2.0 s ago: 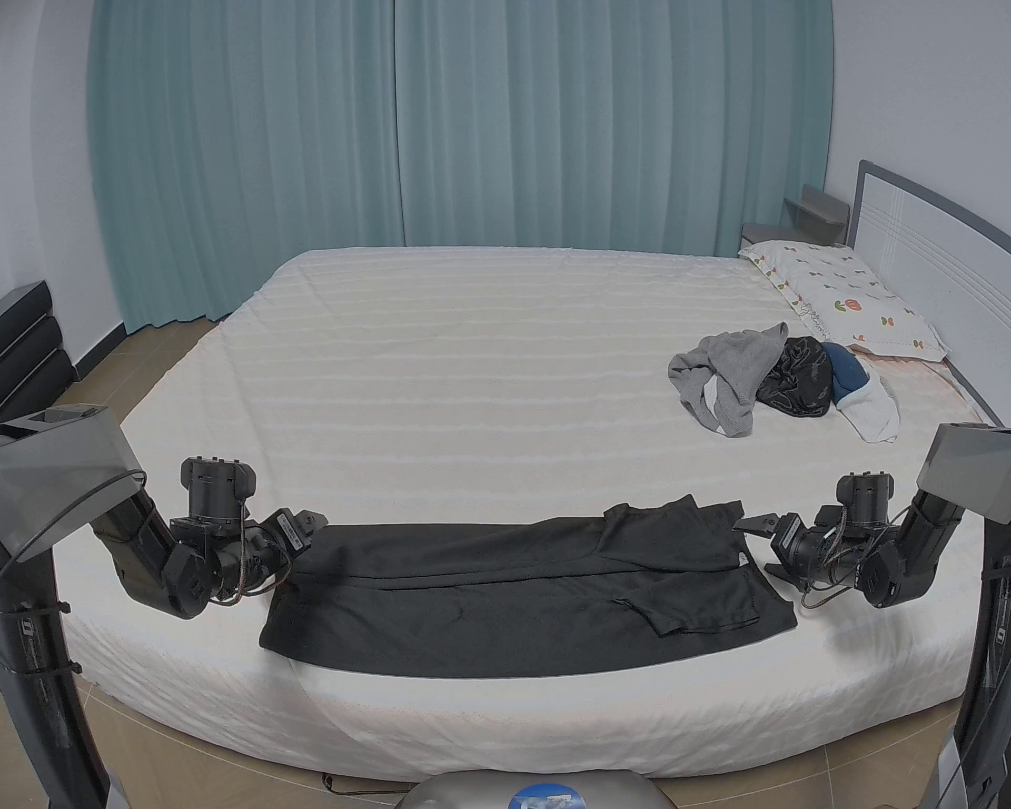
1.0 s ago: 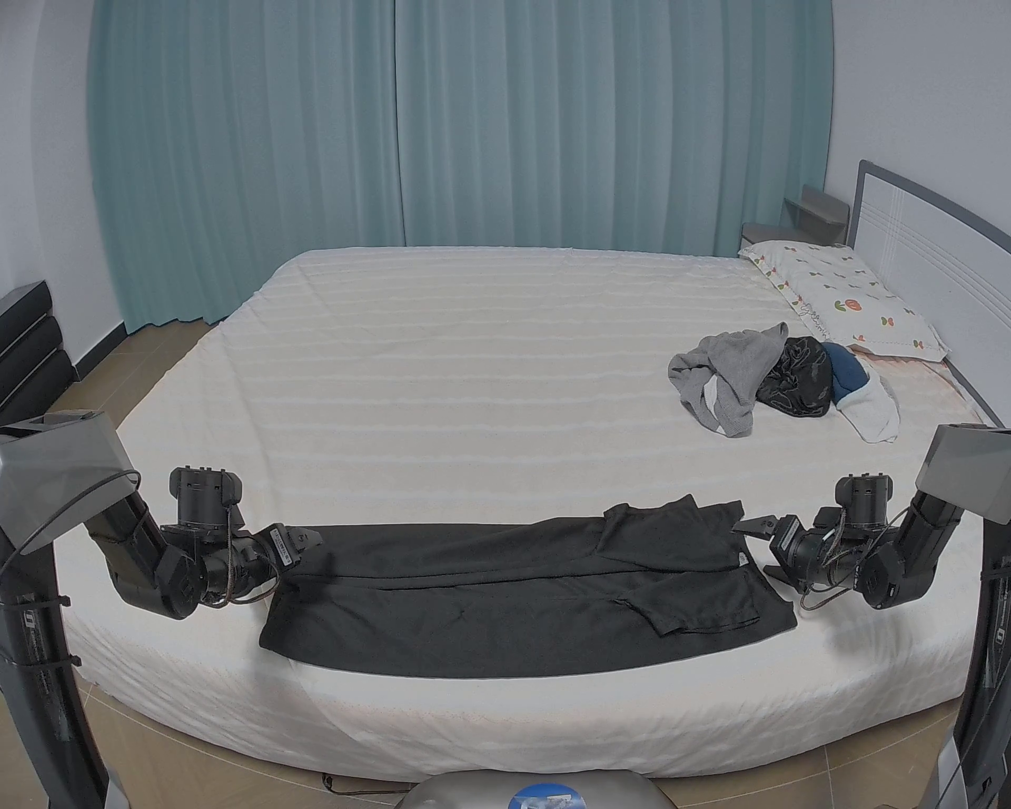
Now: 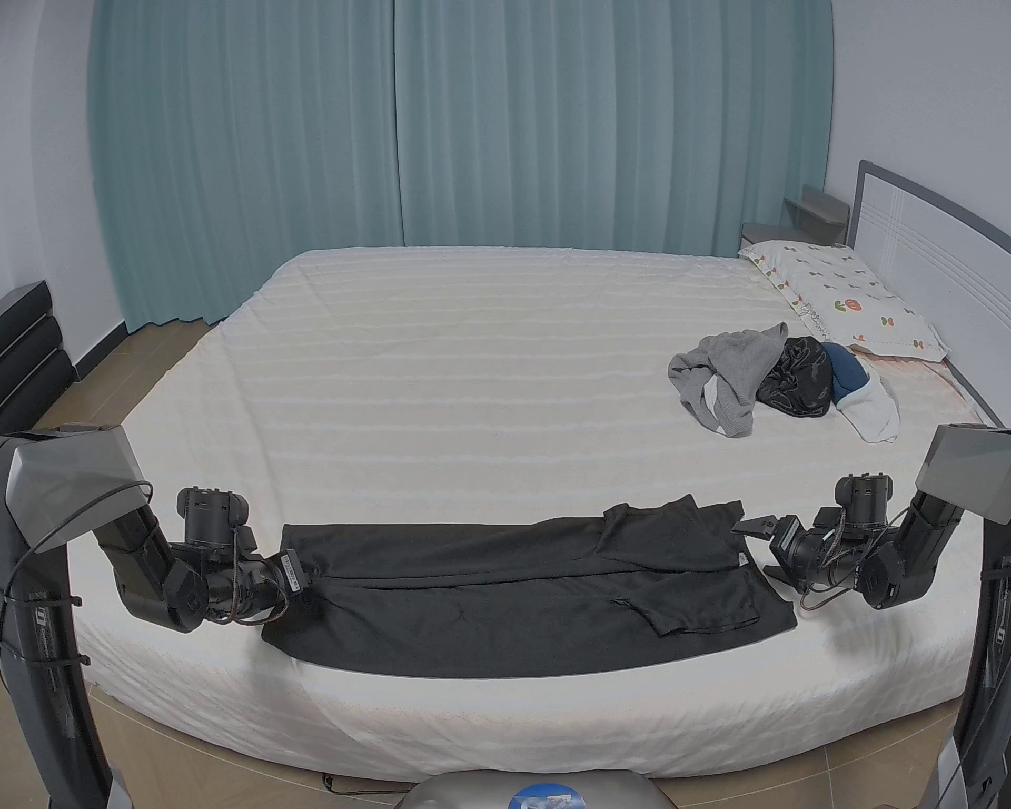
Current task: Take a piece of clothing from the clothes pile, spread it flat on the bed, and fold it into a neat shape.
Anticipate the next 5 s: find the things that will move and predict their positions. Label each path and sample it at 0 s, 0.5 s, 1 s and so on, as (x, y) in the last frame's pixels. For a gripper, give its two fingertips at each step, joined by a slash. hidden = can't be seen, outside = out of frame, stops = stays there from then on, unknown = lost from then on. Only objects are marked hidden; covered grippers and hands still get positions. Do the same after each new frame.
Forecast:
black T-shirt: (531, 593) (530, 587) (529, 582) (528, 571) (530, 565) (535, 563) (524, 563) (497, 564) (455, 566) (419, 570) (403, 574)
robot's left gripper: (301, 584)/(306, 581) (294, 575)/(298, 573) (293, 570)/(298, 568) (295, 557)/(299, 555) (310, 549)/(314, 546) (320, 527)/(324, 524) (335, 524)/(338, 521) (363, 521)/(368, 519) (414, 511)/(419, 508) (456, 509)/(461, 506) (435, 529)/(498, 500)

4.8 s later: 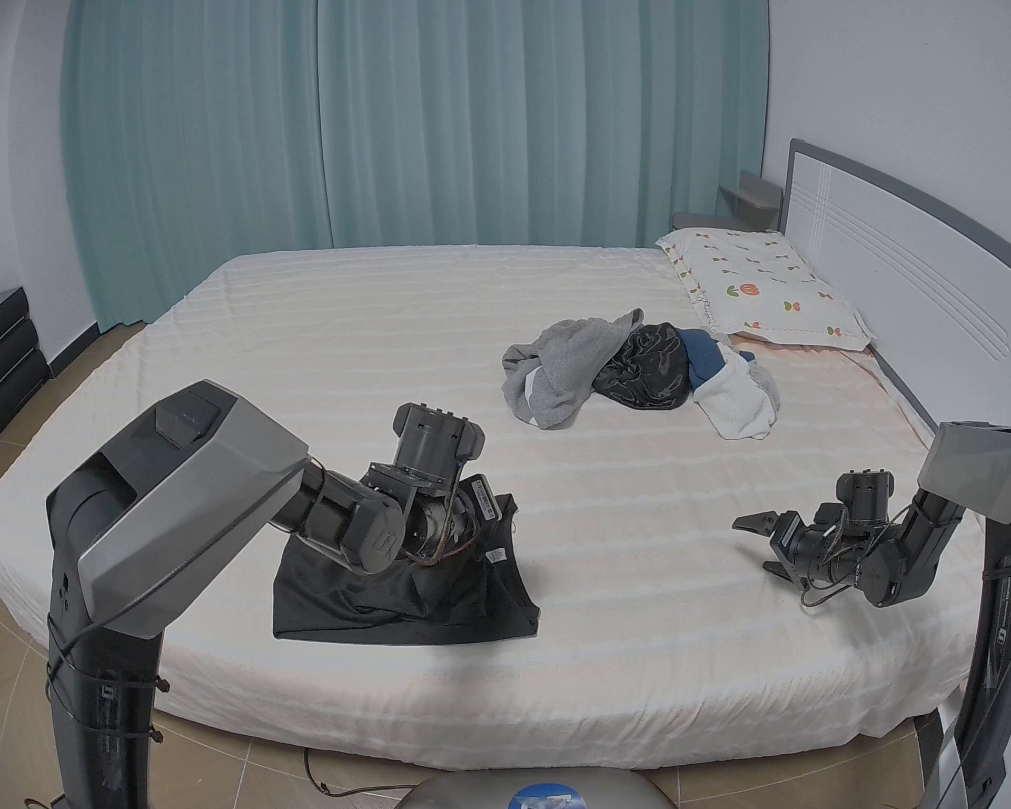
black T-shirt: (403, 574) (403, 574) (403, 574) (420, 574) (467, 574) (531, 575) (562, 578) stops
robot's left gripper: (457, 515)/(474, 508) (429, 522)/(498, 486) (378, 513)/(443, 467) (354, 544)/(407, 486) (334, 550)/(369, 484) (333, 576)/(368, 513) (335, 586)/(371, 524) stops
robot's right gripper: (736, 522)/(765, 563) (736, 522)/(765, 563) (733, 522)/(763, 563) (705, 522)/(745, 559) (634, 538)/(689, 567) (596, 557)/(660, 578) (602, 580)/(670, 592) (647, 579)/(713, 587) (689, 572)/(754, 575) (645, 560)/(708, 572) (664, 580)/(728, 584)

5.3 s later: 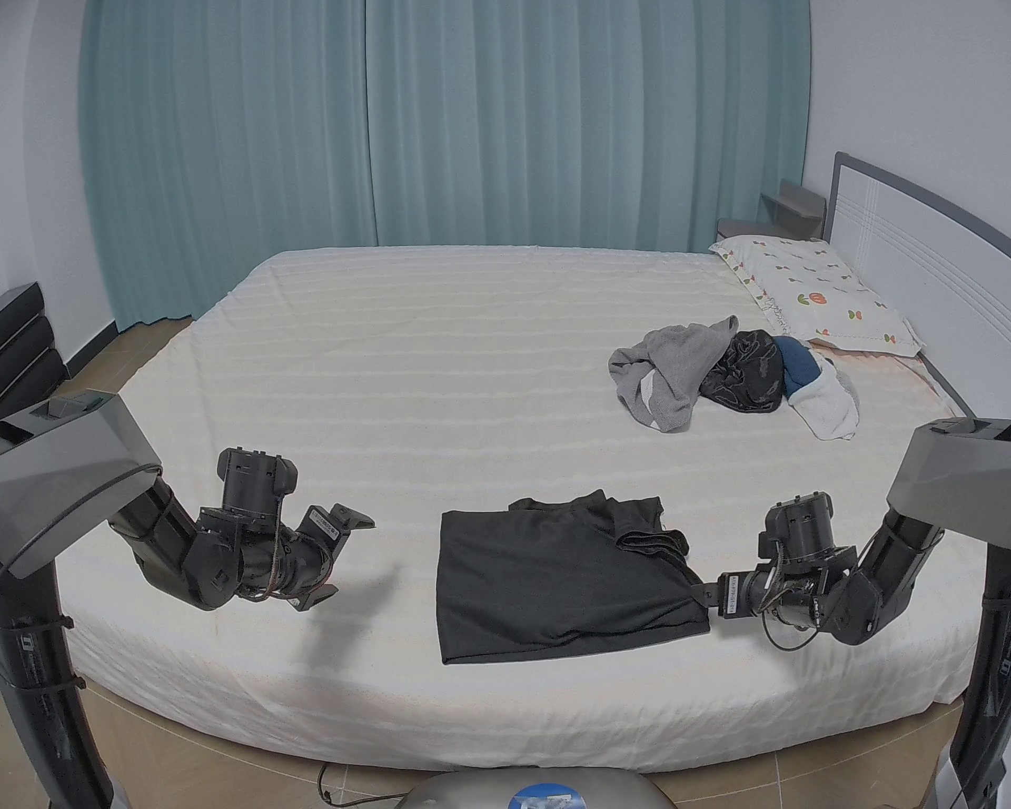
black T-shirt: (567, 578) (569, 578) (572, 600) (573, 613) stops
robot's right gripper: (696, 586)/(760, 583) (696, 557)/(758, 562) (632, 510)/(688, 540) (568, 533)/(623, 566) (590, 522)/(641, 557) (652, 486)/(697, 524) (599, 506)/(650, 540) (572, 549)/(629, 579) (622, 510)/(675, 542) (650, 489)/(697, 520) (656, 511)/(677, 524)

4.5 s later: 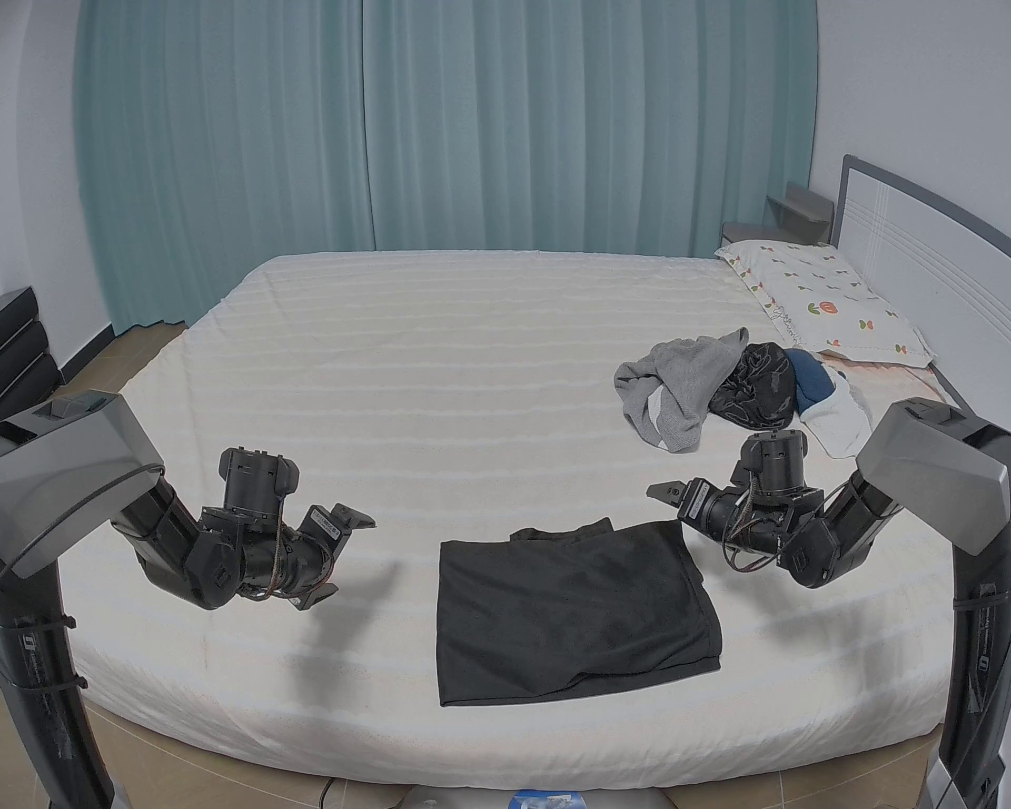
black T-shirt: (573, 613) (575, 612) (576, 610) (577, 610) (576, 604) (573, 578) (572, 575) (576, 577) (580, 579) (579, 589) (578, 597)
robot's right gripper: (650, 489)/(697, 520) (656, 511)/(677, 524) (680, 511)/(682, 513) (665, 500)/(704, 526) (674, 542)/(717, 572) (673, 572)/(714, 595) (692, 592)/(699, 594) (714, 591)/(716, 591) (722, 599)/(730, 600) (699, 538)/(737, 561) (666, 488)/(701, 520)

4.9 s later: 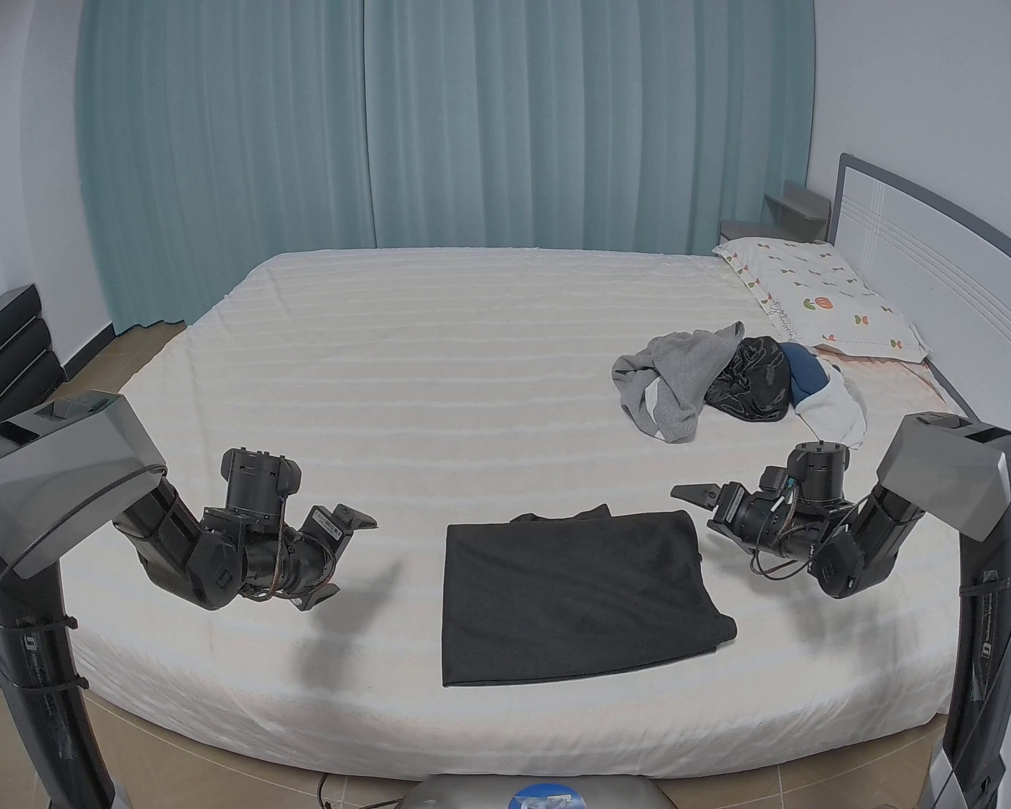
black T-shirt: (578, 597) (578, 597) (578, 597) (575, 597) (572, 597) (536, 599) (499, 605) stops
robot's left gripper: (337, 588)/(373, 527) (337, 589)/(373, 528) (337, 589)/(373, 528) (337, 589)/(373, 528) (336, 589)/(372, 527) (340, 596)/(377, 535) (356, 585)/(401, 534) (355, 598)/(407, 569) (356, 610)/(408, 581) (378, 599)/(381, 598) (376, 600)/(379, 598)
robot's right gripper: (675, 489)/(710, 521) (666, 506)/(682, 520) (681, 507)/(683, 509) (681, 507)/(687, 513) (677, 484)/(708, 522) (682, 485)/(712, 523) (682, 487)/(711, 527) (684, 485)/(713, 526) (684, 484)/(712, 526) (691, 475)/(716, 520) (691, 476)/(717, 521)

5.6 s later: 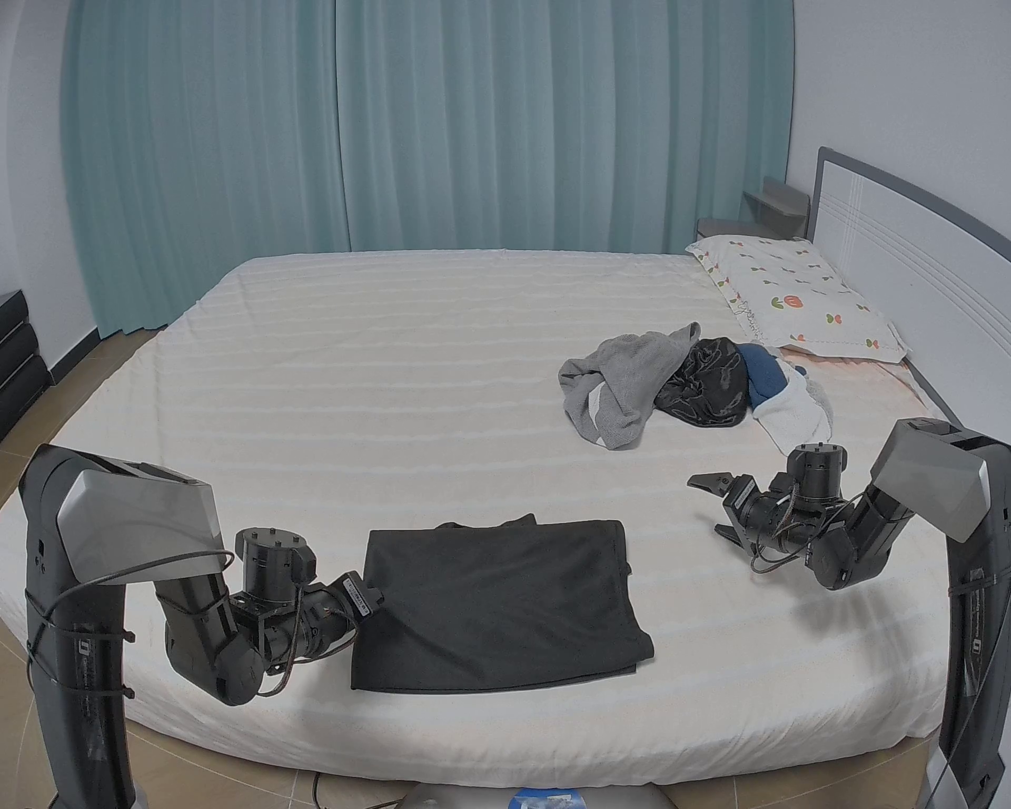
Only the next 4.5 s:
robot's left gripper: (375, 598)/(378, 596) (372, 597)/(375, 595) (370, 597)/(373, 595) (365, 595)/(368, 593) (364, 599)/(367, 597) (365, 606)/(368, 604) (362, 586)/(365, 584) (355, 581)/(357, 578) (348, 581)/(351, 578) (344, 581)/(347, 578)

